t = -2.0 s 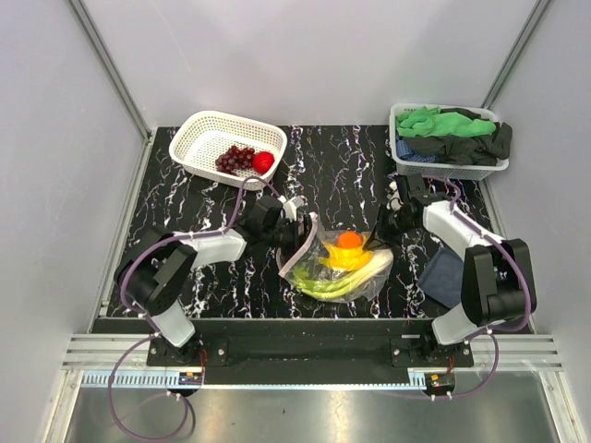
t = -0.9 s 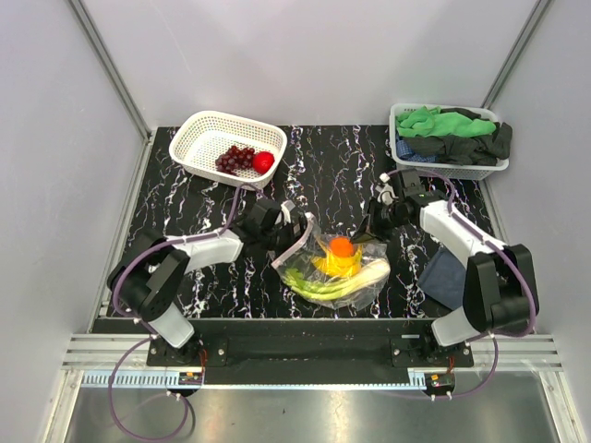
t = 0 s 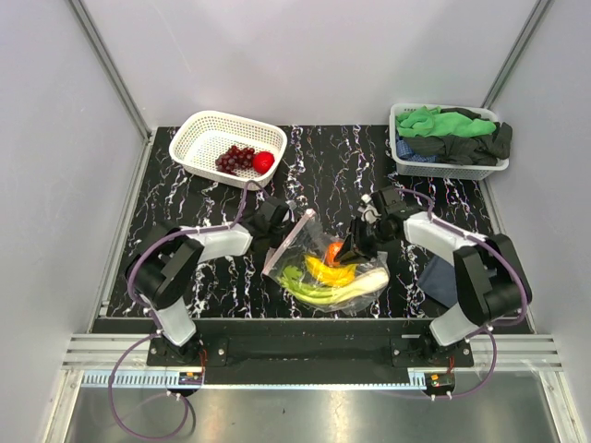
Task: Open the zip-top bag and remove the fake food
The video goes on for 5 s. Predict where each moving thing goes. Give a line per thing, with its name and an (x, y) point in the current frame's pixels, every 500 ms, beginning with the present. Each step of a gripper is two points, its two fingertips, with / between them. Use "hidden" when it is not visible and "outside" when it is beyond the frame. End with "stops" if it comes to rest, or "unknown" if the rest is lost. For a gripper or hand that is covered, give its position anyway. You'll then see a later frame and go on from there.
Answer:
yellow bananas: (330, 271) (324, 270) (312, 271) (298, 273) (271, 261) (224, 212) (208, 157) (207, 136) (212, 141) stops
orange fruit: (337, 254) (342, 267) (339, 269) (334, 270) (331, 266) stops
robot's left gripper: (308, 260)/(320, 255) (303, 254)/(314, 250) (288, 255)/(300, 252) (278, 258)/(291, 255) (247, 248)/(260, 247) (189, 193)/(204, 192) (179, 137)/(190, 132) (188, 142)/(196, 130) (185, 154)/(205, 136) (236, 231)/(257, 223) (264, 251)/(276, 241)
robot's right gripper: (336, 260)/(341, 262) (359, 253)/(385, 262) (371, 259)/(396, 276) (371, 273)/(377, 280) (377, 257)/(377, 257) (369, 244)/(383, 254) (362, 233)/(382, 244) (362, 229)/(384, 241) (351, 232)/(376, 240) (328, 240)/(354, 244) (320, 268)/(344, 268)

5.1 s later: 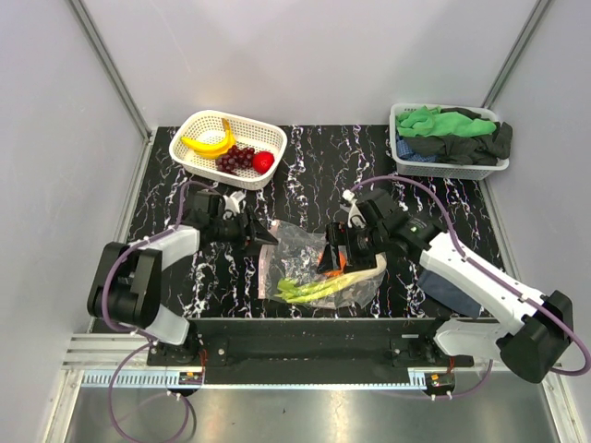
clear zip-top bag: (320, 267) (325, 266) (335, 265) (335, 265) (332, 265) (326, 266) (318, 268) (321, 274) (325, 274) stops
orange fruit: (331, 263) (334, 263) hidden hidden hidden hidden (330, 261) (334, 266) (343, 267) (345, 266) (339, 260)
green celery stalk: (331, 282) (336, 282) (346, 282) (346, 281) (342, 282) (337, 283) (325, 283) (327, 287) (332, 289) stops
robot's left gripper: (267, 251)/(277, 242) (296, 244)/(296, 244) (328, 232)/(328, 232) (330, 233)/(330, 233) (303, 242)/(314, 227) (296, 255)/(302, 252) (306, 258)/(313, 254) (304, 273)/(314, 268) (311, 271)/(317, 267) (313, 270)/(322, 263) (318, 266)/(326, 258)
robot's right gripper: (319, 271)/(342, 270) (308, 280)/(328, 277) (303, 268)/(325, 263) (303, 260)/(323, 259) (313, 259)/(313, 259) (303, 268)/(303, 268) (281, 263)/(281, 263) (284, 257)/(295, 257) (353, 257)/(358, 258) (360, 270)/(364, 270) (351, 266)/(354, 266)

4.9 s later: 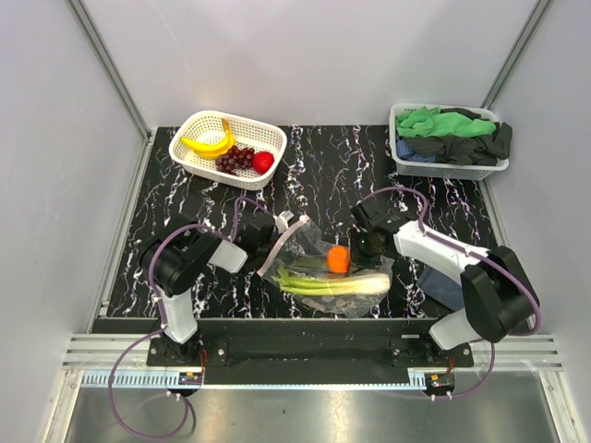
orange fruit: (339, 259) (340, 262) (328, 264) (315, 262) (282, 220) (243, 170) (238, 159) (255, 171) stops
robot's left gripper: (318, 267)/(326, 258) (319, 265)/(327, 255) (318, 271)/(330, 261) (312, 267)/(323, 261) (269, 256)/(286, 256) (221, 177)/(239, 174) (216, 153)/(237, 138) (194, 199)/(221, 184) (192, 264)/(222, 250) (187, 269)/(218, 255) (230, 262)/(254, 255)
robot's right gripper: (350, 270)/(352, 270) (356, 249)/(357, 249) (340, 267)/(340, 267) (342, 265)/(344, 265) (349, 248)/(364, 249) (343, 243)/(363, 244) (323, 238)/(351, 237) (277, 250)/(308, 246) (261, 255)/(293, 248) (272, 259)/(282, 258) (295, 259)/(295, 259)

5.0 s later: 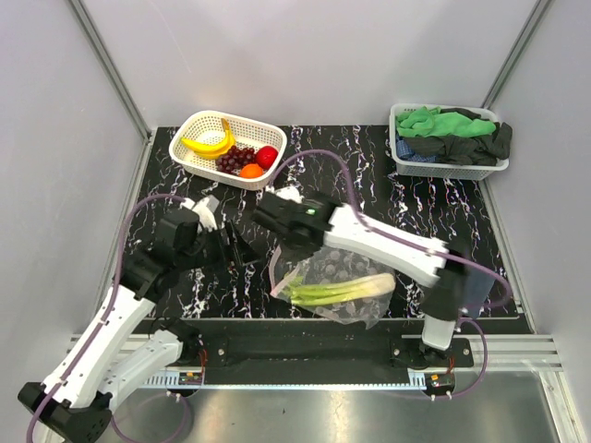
clear zip-top bag: (332, 280) (326, 285) (327, 289) (320, 286) (320, 281) (315, 281) (313, 285) (318, 286) (324, 280) (346, 268) (362, 266)
green celery stalk: (339, 290) (335, 294) (335, 298) (328, 294) (327, 292) (317, 291) (318, 293) (312, 288) (304, 274) (285, 279) (248, 252)
robot's left gripper: (241, 261)/(260, 256) (284, 251)/(287, 250) (293, 265)/(294, 265) (287, 272)/(289, 271) (285, 283)/(287, 283) (286, 290)/(297, 290) (286, 306)/(296, 307) (296, 290)/(296, 290) (300, 267)/(300, 267) (284, 280)/(284, 280) (235, 249)/(235, 249)
robot's right gripper: (296, 258)/(296, 258) (292, 277)/(292, 277) (293, 283)/(293, 283) (290, 277)/(290, 277) (287, 270)/(287, 270) (281, 266)/(281, 266) (288, 268)/(288, 268) (294, 270)/(294, 270) (305, 271)/(305, 271) (324, 256)/(324, 256) (334, 254)/(334, 254)

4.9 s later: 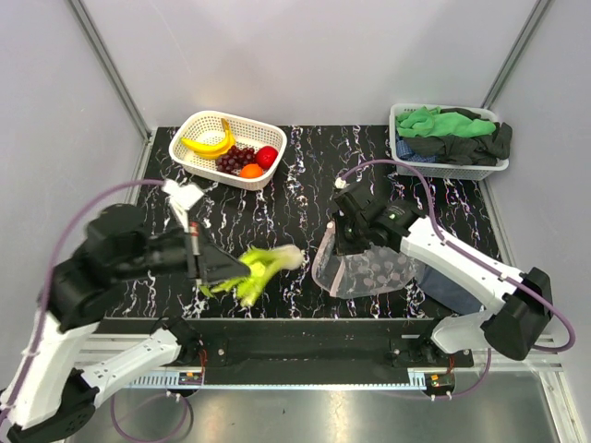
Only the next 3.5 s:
clear zip-top bag: (362, 266) (361, 269) (343, 272) (321, 270) (312, 261) (279, 242) (298, 227) (321, 233)
green celery stalk: (253, 271) (228, 180) (225, 151) (233, 150) (232, 146) stops
robot's left gripper: (251, 267)/(251, 267) (235, 172)/(236, 172) (225, 135)/(226, 135) (227, 133)/(237, 130) (211, 153)/(241, 141) (214, 230)/(240, 217) (222, 241)/(245, 229) (228, 242)/(250, 230)
robot's right gripper: (335, 252)/(335, 252) (327, 259)/(327, 259) (313, 261)/(313, 261) (301, 253)/(301, 253) (306, 238)/(306, 238) (277, 214)/(277, 214) (311, 193)/(326, 200) (360, 199)/(393, 202)

